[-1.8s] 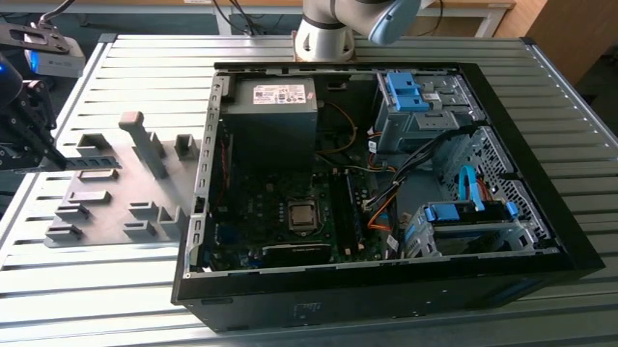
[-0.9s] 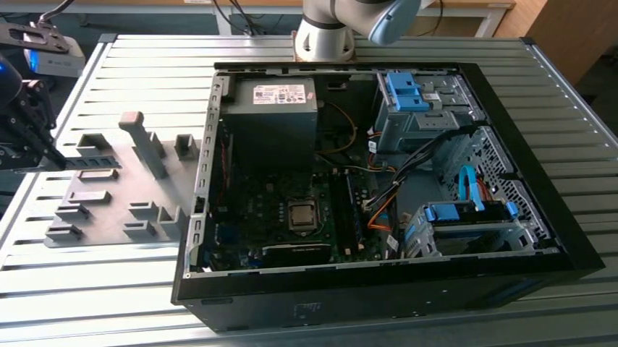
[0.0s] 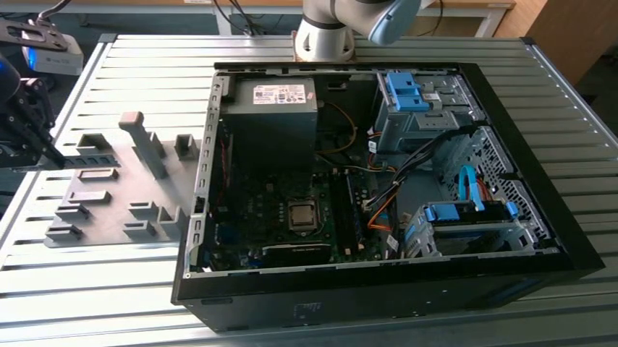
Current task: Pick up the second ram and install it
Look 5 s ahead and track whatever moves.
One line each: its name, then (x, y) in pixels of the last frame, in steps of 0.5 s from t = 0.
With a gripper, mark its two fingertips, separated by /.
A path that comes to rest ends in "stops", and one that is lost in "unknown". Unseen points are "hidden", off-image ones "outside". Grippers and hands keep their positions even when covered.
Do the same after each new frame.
RAM stick: (87, 161) (86, 159) (85, 158) (83, 157) (83, 155) (82, 154) (81, 153) (80, 151) (78, 149) (75, 145) (73, 142)
gripper: (60, 165)/(59, 168) (59, 164)/(58, 166) (57, 163)/(56, 165) (56, 161)/(55, 164) (54, 160)/(53, 162) (53, 158)/(52, 161) (52, 157)/(51, 160) (51, 156)/(50, 159) (50, 155)/(49, 158) (49, 154)/(48, 157) (42, 147)/(41, 150)

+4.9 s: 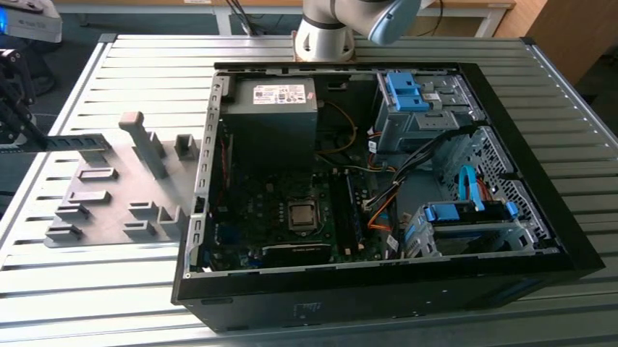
RAM stick: (73, 143) (73, 142) (72, 140) (71, 139) (70, 138) (68, 137) (67, 136) (65, 135) (64, 133) stops
gripper: (42, 147)/(41, 150) (41, 146)/(40, 149) (40, 145)/(39, 148) (39, 144)/(38, 147) (38, 143)/(37, 146) (37, 142)/(36, 144) (36, 141)/(35, 143) (35, 140)/(34, 142) stops

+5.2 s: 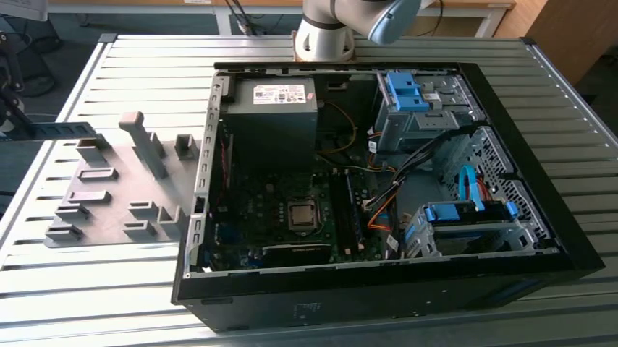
RAM stick: (61, 130) (61, 130) (62, 130) (61, 129) (59, 127) (58, 125) (56, 124) (54, 121) (52, 119) stops
gripper: (32, 136)/(30, 139) (33, 136)/(32, 139) (33, 136)/(32, 139) (33, 136)/(32, 139) (31, 134)/(30, 136) (29, 131)/(28, 134) (28, 130)/(26, 133) (25, 128)/(24, 130) (23, 125)/(22, 127) stops

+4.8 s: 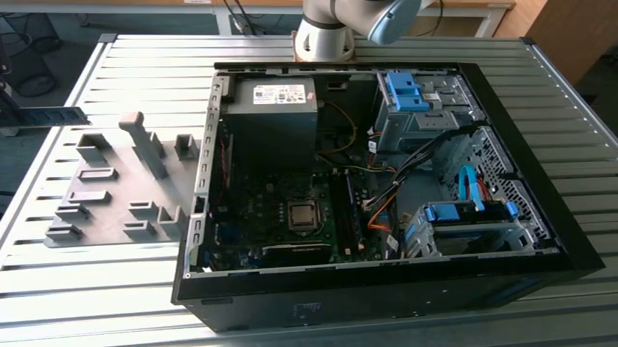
RAM stick: (50, 117) (53, 117) (55, 117) (57, 117) (59, 117) (61, 117) (63, 117) (65, 117) stops
gripper: (21, 122)/(19, 125) (25, 122)/(23, 125) (28, 122)/(27, 125) (30, 122)/(28, 125) (31, 122)/(30, 125) (33, 122)/(32, 125) (35, 122)/(34, 125) stops

